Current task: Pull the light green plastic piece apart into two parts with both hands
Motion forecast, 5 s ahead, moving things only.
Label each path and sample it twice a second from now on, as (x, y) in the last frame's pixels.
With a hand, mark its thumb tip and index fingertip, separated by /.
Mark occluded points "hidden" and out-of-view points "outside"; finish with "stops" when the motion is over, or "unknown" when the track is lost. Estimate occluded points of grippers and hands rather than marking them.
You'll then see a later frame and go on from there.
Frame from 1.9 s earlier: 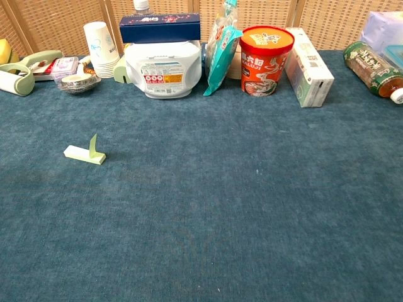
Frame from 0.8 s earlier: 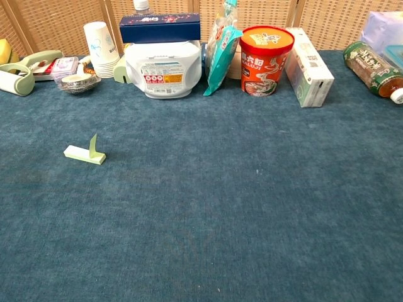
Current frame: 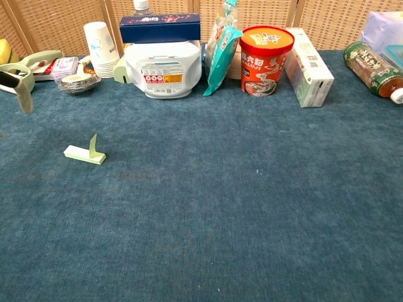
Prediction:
light green sticky note pad: (84, 155) (84, 155) (84, 155) (84, 155) (84, 155) (83, 154) (79, 148) (70, 112) (78, 88) (109, 82) (131, 84)
light green sticky note strip: (93, 147) (93, 147) (93, 147) (93, 147) (93, 147) (91, 148) (88, 144) (76, 102) (85, 74) (117, 67) (141, 69)
left robot hand: (1, 134)/(28, 111) (24, 144)/(47, 125) (48, 152)/(69, 135) (61, 156)/(78, 140) (67, 159)/(81, 145) (66, 159)/(76, 146) (63, 152)/(71, 140) (53, 116)/(61, 103) (61, 93)/(70, 79) (91, 85)/(102, 72) (112, 85)/(122, 73)
right robot hand: outside outside outside outside outside outside outside outside (383, 95)/(378, 26) (349, 85)/(341, 37) (317, 86)/(313, 58)

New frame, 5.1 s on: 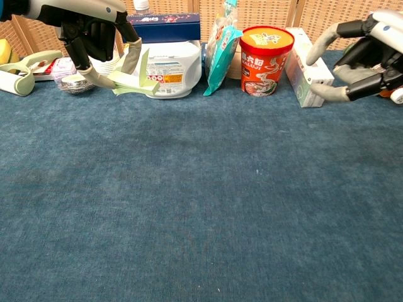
light green sticky note pad: (133, 84) (144, 94) (159, 102) (179, 106) (195, 104) (197, 104) (196, 108) (196, 112) (200, 113) (203, 112) (200, 109)
light green sticky note strip: (144, 70) (156, 81) (171, 91) (192, 94) (210, 92) (212, 92) (210, 96) (210, 100) (214, 102) (220, 100) (222, 98)
left robot hand: (115, 86)/(125, 74) (125, 95)/(136, 84) (141, 103)/(151, 92) (160, 106)/(170, 95) (176, 104)/(186, 94) (179, 105)/(188, 94) (176, 108)/(186, 97) (176, 113)/(187, 102) (181, 113)/(190, 102) (184, 112)/(194, 101) (181, 109)/(191, 97)
right robot hand: (312, 87)/(309, 63) (280, 82)/(276, 55) (239, 84)/(234, 55) (219, 95)/(212, 67) (216, 100)/(210, 74) (217, 99)/(215, 79) (220, 95)/(223, 81) (217, 94)/(216, 77) (213, 94)/(212, 79) (213, 98)/(215, 84) (218, 99)/(215, 82)

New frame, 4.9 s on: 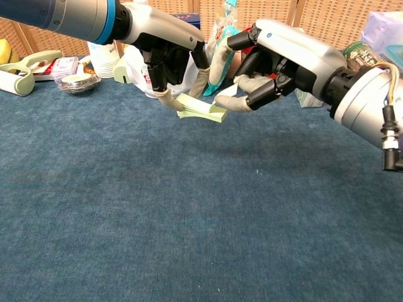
light green sticky note pad: (201, 109) (196, 108) (187, 107) (189, 106) (198, 109) (201, 110) (197, 113) (188, 112) (185, 113) (196, 114) (197, 115)
light green sticky note strip: (223, 98) (218, 98) (204, 96) (204, 95) (214, 97) (217, 98) (215, 96) (209, 98) (200, 101) (209, 100) (209, 101)
left robot hand: (182, 109)/(192, 98) (176, 108)/(187, 96) (168, 107)/(179, 96) (170, 106)/(180, 95) (178, 109)/(189, 98) (181, 111)/(191, 99) (178, 114)/(188, 103) (169, 112)/(179, 100) (166, 113)/(177, 102) (176, 114)/(187, 103) (178, 115)/(189, 104)
right robot hand: (216, 99)/(213, 82) (224, 98)/(220, 81) (230, 96)/(222, 75) (222, 98)/(213, 76) (214, 99)/(208, 81) (208, 98)/(207, 83) (213, 98)/(212, 84) (216, 100)/(212, 85) (217, 99)/(211, 81) (208, 97)/(204, 82) (204, 96)/(206, 85)

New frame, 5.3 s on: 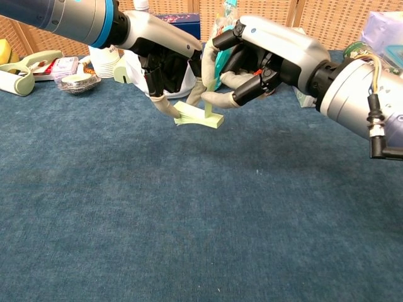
light green sticky note pad: (198, 116) (198, 117) (198, 115) (192, 112) (171, 111) (146, 110) (125, 105) (127, 107) (136, 127) (141, 140) (141, 140)
light green sticky note strip: (209, 101) (208, 101) (209, 99) (210, 96) (219, 88) (258, 88) (313, 96) (332, 118) (330, 149) (326, 167) (326, 167)
left robot hand: (179, 116)/(190, 104) (179, 117)/(190, 106) (179, 117)/(189, 106) (174, 116)/(184, 104) (154, 114)/(164, 103) (130, 111)/(139, 101) (109, 108)/(118, 97) (112, 110)/(120, 99) (121, 109)/(133, 98) (112, 101)/(136, 79) outside
right robot hand: (202, 96)/(208, 86) (202, 94)/(209, 86) (205, 90)/(212, 84) (211, 88)/(218, 83) (223, 85)/(230, 80) (263, 87)/(270, 82) (318, 94)/(325, 89) (339, 113)/(330, 90) (344, 118)/(332, 65) (347, 111)/(341, 46) (362, 102)/(358, 32)

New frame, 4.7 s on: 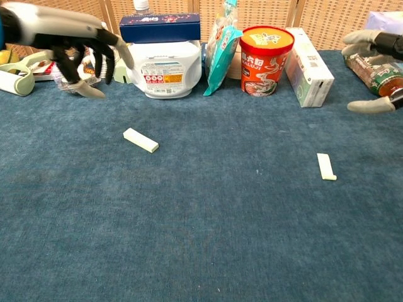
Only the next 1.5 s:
right robot hand: (349, 106)/(344, 40) (370, 100)/(368, 27) (383, 96)/(383, 19) outside

